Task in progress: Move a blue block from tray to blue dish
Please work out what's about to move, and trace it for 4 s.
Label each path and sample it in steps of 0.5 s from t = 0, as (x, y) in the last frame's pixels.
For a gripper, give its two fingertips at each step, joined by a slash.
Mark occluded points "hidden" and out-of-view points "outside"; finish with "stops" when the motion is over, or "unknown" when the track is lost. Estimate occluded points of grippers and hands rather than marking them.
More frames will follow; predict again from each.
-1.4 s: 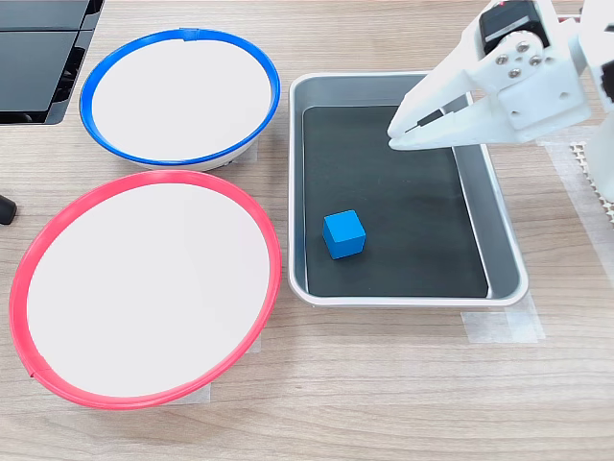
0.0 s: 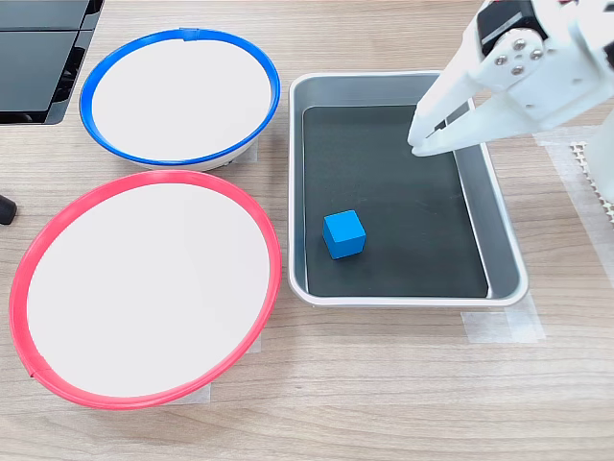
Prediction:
blue block: (344, 234) (346, 234) (347, 233) (299, 116) (257, 82) (219, 102) (181, 123) (174, 127) (174, 127)
white robot gripper: (411, 143)/(414, 153) (368, 192)/(395, 189) (325, 240)/(375, 226) (278, 122)/(322, 127) (287, 89)/(319, 101) (332, 112)/(351, 124) (378, 136)/(383, 146) (389, 136)/(391, 147) (390, 134)/(391, 145)

